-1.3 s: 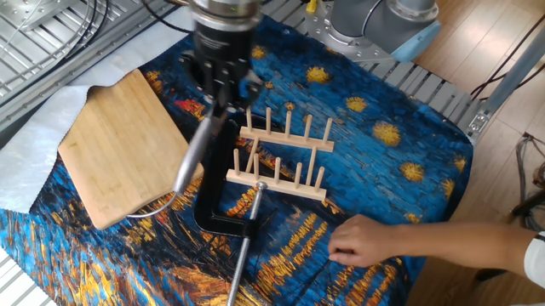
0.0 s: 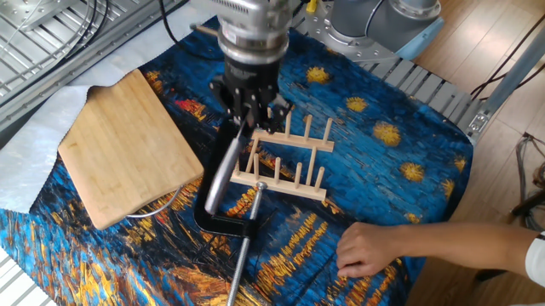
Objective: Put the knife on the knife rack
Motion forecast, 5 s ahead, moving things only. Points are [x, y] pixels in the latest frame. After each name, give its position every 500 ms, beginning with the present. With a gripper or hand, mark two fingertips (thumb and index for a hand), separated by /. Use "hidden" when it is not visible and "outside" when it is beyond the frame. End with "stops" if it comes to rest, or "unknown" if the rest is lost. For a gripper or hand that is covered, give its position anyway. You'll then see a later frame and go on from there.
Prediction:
knife with silver handle: [235, 144] [237, 154] [240, 163] [241, 167] [240, 162] [238, 150] [239, 142] [243, 144] [248, 148] [250, 152] [250, 155]
gripper: [249, 131]/[249, 131] [248, 143]/[247, 143] [247, 150]/[246, 150] [246, 157]/[245, 157] [245, 159]/[244, 159] [244, 147]/[243, 147] [246, 136]/[245, 135] [253, 140]/[252, 139] [257, 147]/[256, 146] [256, 152]/[255, 152] [265, 157]/[246, 150]

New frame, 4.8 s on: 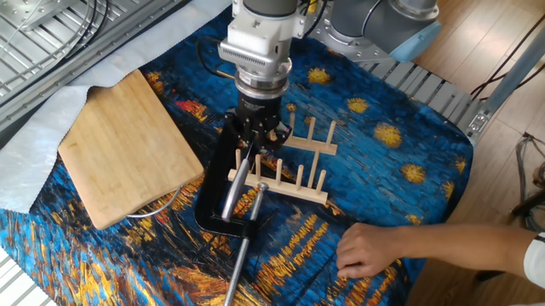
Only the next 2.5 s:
human hand: [343, 263]/[338, 275] [343, 263]/[338, 275] [343, 263]/[338, 275] [343, 263]/[338, 275] [352, 273]/[342, 278] [363, 289]/[337, 279]
gripper: [260, 156]/[251, 153] [270, 157]/[246, 148] [266, 145]/[243, 136] [255, 126]/[234, 117] [234, 116]/[214, 106] [211, 102]/[195, 91]

